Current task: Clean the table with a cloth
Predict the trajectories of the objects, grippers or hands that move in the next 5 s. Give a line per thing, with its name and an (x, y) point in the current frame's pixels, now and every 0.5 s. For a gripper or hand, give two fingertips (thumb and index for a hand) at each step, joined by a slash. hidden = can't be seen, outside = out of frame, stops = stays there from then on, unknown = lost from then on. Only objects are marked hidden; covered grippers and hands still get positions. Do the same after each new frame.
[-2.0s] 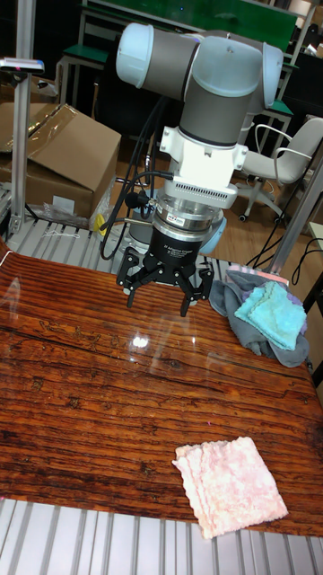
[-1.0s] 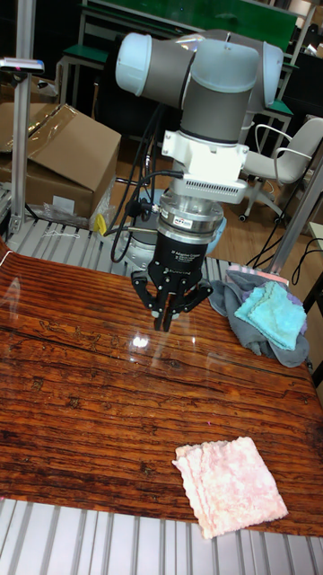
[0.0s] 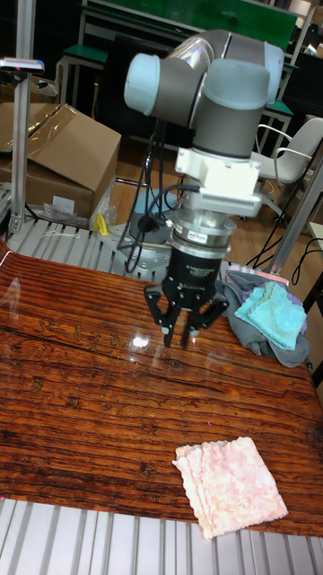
pink cloth: (230, 486) (230, 486) (230, 486) (281, 426) (199, 357) (21, 292) stops
clear bottle with black lid: hidden hidden hidden hidden hidden hidden hidden hidden hidden (306, 475) (309, 499)
black two-finger gripper: (167, 347)/(184, 348) (175, 355)/(191, 357) (183, 364)/(198, 366) (181, 367)/(204, 369) (186, 378)/(216, 378) (196, 396)/(230, 394) (196, 403)/(227, 400) (198, 400)/(225, 396) (190, 391)/(215, 386) (140, 356)/(167, 350) (109, 333)/(136, 327)
human hand: outside outside (270, 495)/(255, 486) (288, 404)/(268, 406) (284, 354)/(266, 357) (262, 349)/(250, 341) outside outside outside (318, 472)/(284, 479) (320, 493)/(291, 501)

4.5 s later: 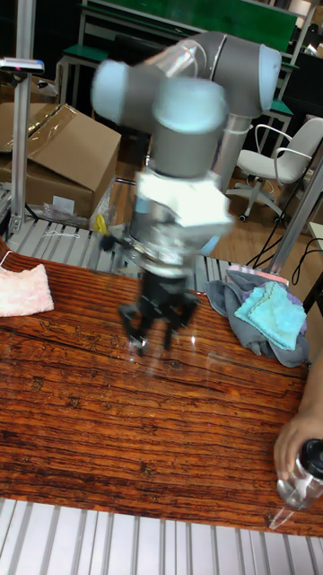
clear bottle with black lid: (306, 475) (309, 499) (311, 524) (314, 548) stops
black two-finger gripper: (140, 356)/(167, 350) (109, 333)/(136, 327) (77, 310)/(105, 305) (45, 287)/(74, 282) (24, 268)/(54, 263) (13, 259)/(42, 255) (6, 258)/(35, 255) (0, 257)/(29, 254) (0, 252)/(27, 249) (0, 264)/(33, 261) (0, 276)/(38, 272)
human hand: (318, 472)/(284, 479) (320, 493)/(291, 501) (321, 515)/(298, 523) (321, 536)/(304, 546) (308, 483)/(294, 491) (303, 454)/(291, 459) (305, 434)/(295, 434) (306, 419)/(298, 413) stops

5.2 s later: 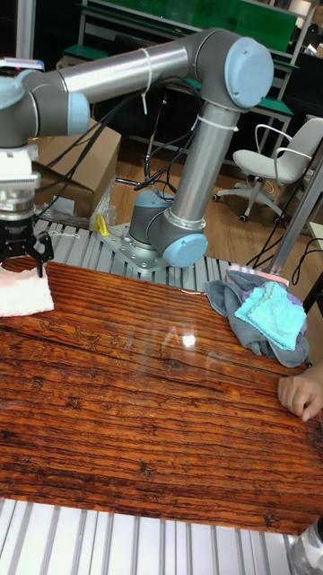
pink cloth: (21, 292) (22, 293) (22, 295) (27, 301) (34, 312) (41, 322) (44, 325) (45, 324) (45, 324) (52, 325) (62, 327)
black two-finger gripper: (0, 281)/(40, 277) (3, 291)/(39, 286) (5, 302)/(38, 296) (13, 308)/(41, 303) (25, 315)/(48, 312) (37, 323)/(54, 321) (42, 325)/(58, 323) (43, 325)/(59, 323) (43, 324)/(59, 323) (51, 325)/(67, 324) (61, 326)/(76, 325)

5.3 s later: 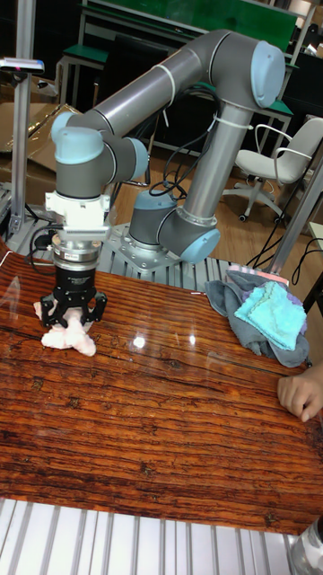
pink cloth: (68, 328) (83, 334) (102, 341) (126, 348) (150, 355) (144, 357) (140, 358) (125, 352) (120, 348) (128, 344) (134, 341)
black two-finger gripper: (67, 327)/(82, 326) (82, 333)/(98, 332) (102, 341)/(118, 339) (127, 350)/(142, 348) (151, 359)/(166, 357) (146, 362)/(160, 358) (142, 364)/(155, 359) (128, 359)/(142, 354) (123, 354)/(137, 349) (131, 350)/(145, 346) (136, 347)/(150, 344)

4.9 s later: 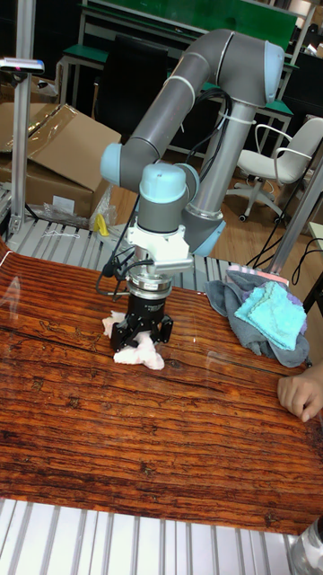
pink cloth: (135, 341) (129, 342) (125, 343) (117, 365) (117, 374) (118, 381) (120, 388) (111, 392) (103, 395) (101, 396) (108, 395)
black two-finger gripper: (137, 347)/(151, 344) (131, 348)/(146, 345) (126, 348)/(141, 346) (120, 371)/(134, 367) (119, 382)/(133, 377) (119, 389)/(133, 384) (120, 397)/(134, 391) (112, 401)/(125, 394) (104, 404)/(117, 397) (103, 406)/(115, 398) (111, 403)/(123, 396)

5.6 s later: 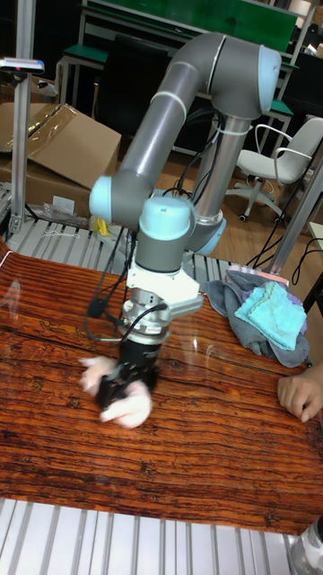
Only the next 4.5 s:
pink cloth: (117, 393) (148, 380) (149, 378) (142, 379) (106, 392) (76, 398) (48, 402) (76, 393) (93, 386) (109, 379)
black two-finger gripper: (120, 401)/(133, 394) (154, 386)/(167, 381) (154, 383)/(168, 379) (145, 383)/(161, 380) (109, 398)/(125, 394) (81, 404)/(97, 399) (55, 408)/(71, 402) (83, 394)/(99, 389) (99, 386)/(116, 382) (114, 379)/(131, 377)

